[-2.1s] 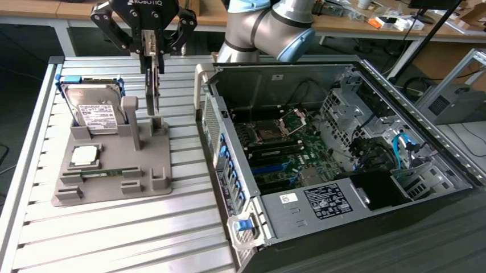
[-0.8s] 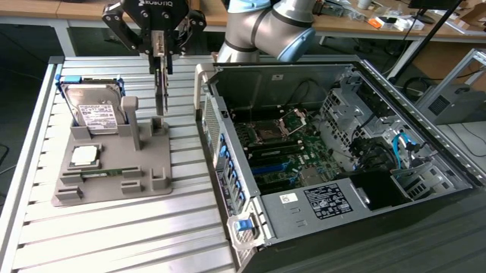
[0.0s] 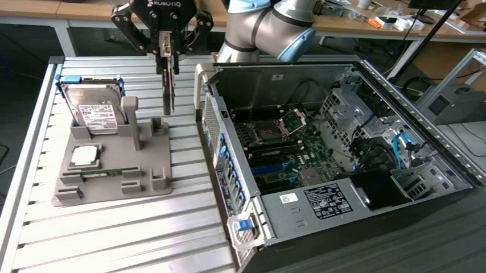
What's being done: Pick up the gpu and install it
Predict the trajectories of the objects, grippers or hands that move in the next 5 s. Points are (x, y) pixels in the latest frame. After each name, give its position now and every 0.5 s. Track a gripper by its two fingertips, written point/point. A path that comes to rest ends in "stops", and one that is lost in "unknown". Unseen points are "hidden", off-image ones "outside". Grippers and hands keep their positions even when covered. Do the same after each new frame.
graphics card: (169, 82) (173, 82) (176, 82) (180, 82) (184, 81) (188, 81) (192, 81) (196, 81) (200, 81) (203, 81) (207, 81)
gripper: (174, 69)/(161, 69) (178, 70)/(166, 69) (182, 70)/(169, 69) (186, 70)/(173, 69) (189, 69)/(177, 69) (193, 69)/(180, 69) (196, 70)/(184, 69) (202, 71)/(189, 71) (204, 71)/(192, 71) (207, 71)/(195, 71) (209, 71)/(197, 71)

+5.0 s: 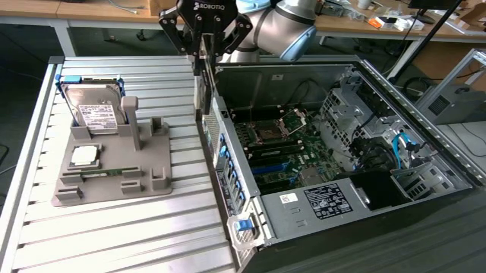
graphics card: (207, 81) (207, 81) (208, 81) (209, 81) (210, 81) (213, 82) (215, 82) (217, 82) (219, 82) (222, 83) (226, 83)
gripper: (209, 71)/(197, 71) (210, 71)/(198, 71) (211, 71)/(199, 71) (212, 71)/(200, 71) (213, 71)/(202, 71) (215, 71)/(204, 71) (217, 72)/(206, 72) (220, 72)/(208, 72) (222, 72)/(211, 72) (225, 72)/(214, 72) (228, 72)/(217, 72)

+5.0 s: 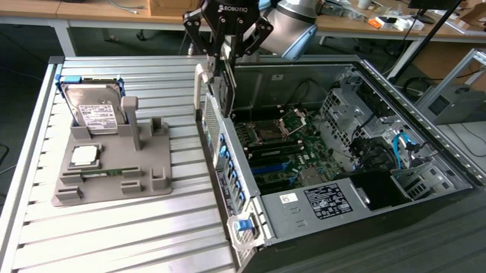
graphics card: (226, 83) (229, 83) (233, 83) (236, 83) (237, 83) (239, 83) (240, 83) (242, 83) (245, 83) (248, 83) (250, 83)
gripper: (228, 72)/(217, 72) (232, 72)/(220, 72) (235, 72)/(223, 72) (237, 72)/(226, 72) (238, 72)/(227, 72) (240, 72)/(228, 72) (241, 72)/(230, 72) (242, 73)/(231, 72) (245, 73)/(234, 72) (249, 72)/(238, 72) (252, 72)/(241, 72)

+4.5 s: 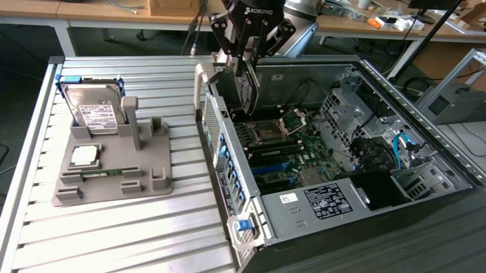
graphics card: (248, 83) (250, 83) (252, 83) (255, 83) (259, 83) (262, 83) (264, 83) (266, 83) (268, 83) (271, 83) (274, 83)
gripper: (249, 72)/(238, 72) (252, 72)/(241, 72) (255, 72)/(244, 72) (257, 72)/(246, 72) (260, 72)/(249, 72) (263, 72)/(253, 72) (265, 72)/(255, 72) (267, 72)/(257, 72) (270, 72)/(259, 72) (272, 72)/(262, 72) (275, 72)/(265, 72)

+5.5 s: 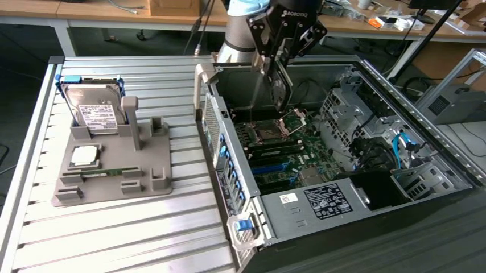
graphics card: (277, 83) (279, 83) (280, 83) (282, 83) (284, 84) (285, 85) (286, 85) (287, 86) (289, 87) (291, 88) (292, 89)
gripper: (278, 72)/(268, 72) (280, 72)/(270, 72) (282, 73)/(272, 72) (283, 73)/(273, 73) (284, 73)/(275, 73) (285, 74)/(276, 74) (287, 75)/(277, 75) (288, 76)/(279, 76) (290, 77)/(280, 77) (291, 79)/(282, 79) (293, 80)/(283, 80)

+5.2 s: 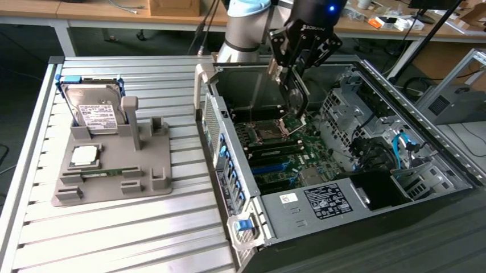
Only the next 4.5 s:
graphics card: (293, 89) (296, 90) (300, 92) (303, 93) (306, 94) (309, 94) (312, 95) (313, 97) stops
gripper: (294, 81)/(284, 81) (297, 82)/(287, 82) (300, 82)/(291, 82) (304, 83)/(295, 83) (307, 84)/(298, 84) (311, 84)/(302, 84) (313, 85)/(304, 85) (313, 87)/(305, 87) (314, 89)/(305, 89) (314, 91)/(306, 91)

